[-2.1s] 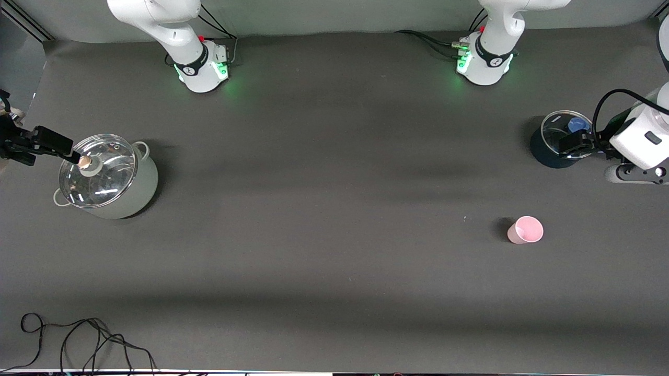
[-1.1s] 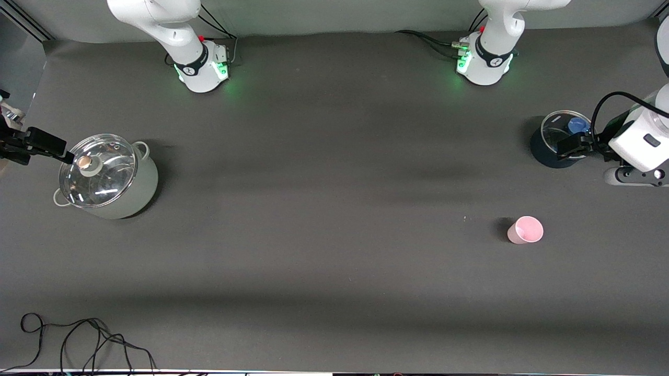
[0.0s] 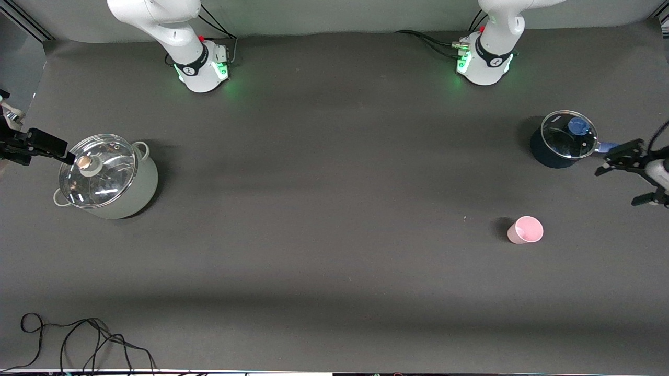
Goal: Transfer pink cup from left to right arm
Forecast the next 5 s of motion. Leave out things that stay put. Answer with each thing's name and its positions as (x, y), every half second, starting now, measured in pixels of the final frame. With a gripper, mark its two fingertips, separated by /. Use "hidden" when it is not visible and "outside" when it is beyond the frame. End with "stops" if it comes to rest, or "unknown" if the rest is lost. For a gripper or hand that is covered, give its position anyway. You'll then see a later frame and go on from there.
pink cup: (526, 230) (526, 230) (526, 230) (526, 230) (526, 230) (526, 230) (526, 230) (525, 230) (524, 231) (500, 239) (456, 236)
robot's left gripper: (597, 174)/(631, 201) (606, 187)/(625, 218) (593, 193)/(605, 223) (575, 197)/(586, 225) (544, 210)/(558, 236) (524, 216)/(538, 242) (514, 219)/(528, 245) (510, 221)/(523, 246) (509, 227)/(519, 245) (497, 240)/(507, 260) (437, 226)/(447, 247)
robot's right gripper: (31, 161)/(72, 161) (30, 161)/(70, 161) (30, 162)/(70, 162) (33, 162)/(73, 162) (34, 163)/(74, 163) (35, 163)/(74, 163) (33, 163)/(72, 163) (32, 163)/(72, 163) (32, 162)/(72, 163) (43, 157)/(78, 163) (84, 145)/(103, 170)

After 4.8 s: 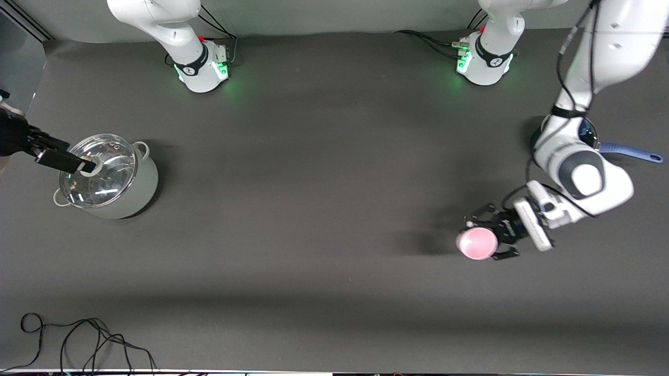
pink cup: (477, 243) (412, 219) (370, 200) (334, 172) (330, 168) (330, 168) (330, 168) (326, 168) (294, 162) (204, 127) (153, 131)
robot's left gripper: (459, 234)/(469, 255) (398, 210)/(408, 232) (360, 194)/(372, 215) (326, 168)/(339, 189) (325, 167)/(338, 188) (324, 167)/(338, 188) (324, 166)/(337, 187) (323, 166)/(336, 187) (323, 160)/(344, 191) (345, 180)/(367, 211) (381, 181)/(395, 213)
robot's right gripper: (69, 149)/(93, 168) (136, 140)/(149, 173) (205, 114)/(223, 147) (266, 112)/(288, 142) (285, 127)/(306, 156) (304, 140)/(325, 167) (321, 155)/(326, 161) (322, 158)/(323, 159) (297, 160)/(298, 161) (191, 122)/(193, 123) (138, 129)/(139, 129)

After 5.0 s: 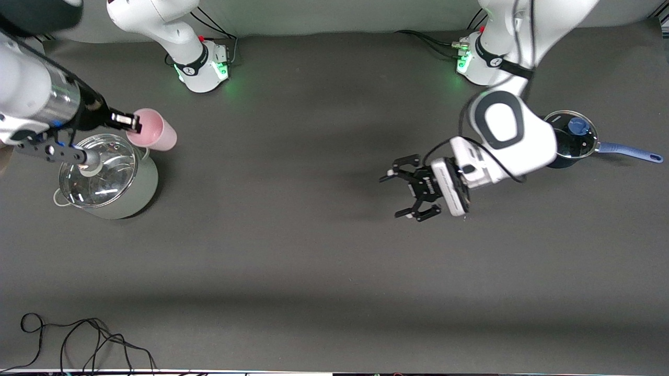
pink cup: (153, 129) (160, 164) (177, 180) (182, 191) stops
robot's left gripper: (380, 182)/(394, 214) (444, 155)/(455, 183) (500, 152)/(522, 175) (552, 148)/(588, 159) (558, 152)/(599, 156) (559, 151)/(602, 155) (555, 153)/(598, 157) (554, 154)/(596, 158) (559, 156)/(602, 159) stops
robot's right gripper: (137, 128)/(139, 128) (146, 162)/(147, 163) (166, 178)/(167, 179) (173, 191)/(174, 191) (162, 192)/(175, 194) (122, 178)/(151, 180) (73, 149)/(107, 150) (46, 133)/(82, 133) (46, 147)/(87, 147) stops

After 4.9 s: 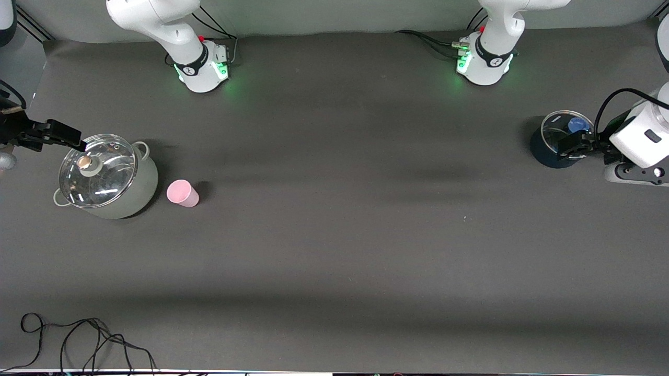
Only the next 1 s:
robot's right gripper: (43, 147)/(83, 148) (45, 154)/(86, 154) (31, 160)/(75, 159)

